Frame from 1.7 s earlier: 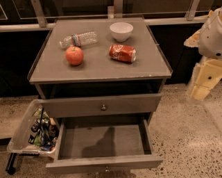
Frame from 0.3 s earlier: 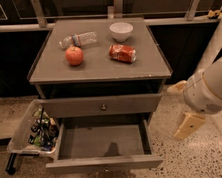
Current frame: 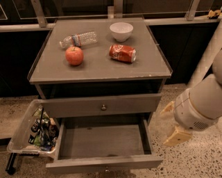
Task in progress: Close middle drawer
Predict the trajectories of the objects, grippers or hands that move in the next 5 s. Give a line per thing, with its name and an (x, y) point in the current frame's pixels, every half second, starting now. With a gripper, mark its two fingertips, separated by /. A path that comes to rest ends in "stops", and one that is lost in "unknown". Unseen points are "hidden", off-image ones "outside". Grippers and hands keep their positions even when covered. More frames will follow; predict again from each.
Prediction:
robot gripper: (160, 114)/(164, 143) (159, 126)/(160, 137) (153, 133)/(153, 138) (145, 139)/(145, 143) (137, 145)/(137, 147) (138, 148)/(138, 151) (138, 154)/(139, 158) (137, 161)/(138, 164) (134, 167)/(135, 170) (126, 169)/(126, 171) (119, 167)/(119, 169)

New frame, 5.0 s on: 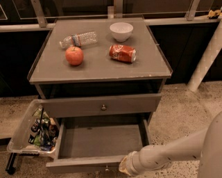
gray wooden drawer with metal knob: (104, 143) (104, 142) (104, 139) (104, 135) (104, 130) (104, 128) (104, 127) (104, 125) (104, 122) stops
robot gripper: (119, 167)/(119, 169) (119, 167)/(119, 169) (118, 164)/(118, 171) (116, 160)/(115, 174) (113, 156)/(113, 177) (116, 160)/(117, 165) (136, 150)/(137, 152) (149, 142)/(149, 144) (147, 141)/(147, 145) (137, 142)/(137, 145) (127, 143)/(127, 145)

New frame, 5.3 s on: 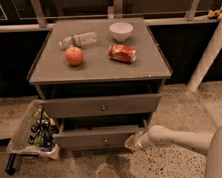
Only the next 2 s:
robot gripper: (125, 143)/(125, 146) (126, 143)/(126, 145) (127, 143)/(127, 145) (127, 141)/(126, 147) (127, 138)/(126, 152)

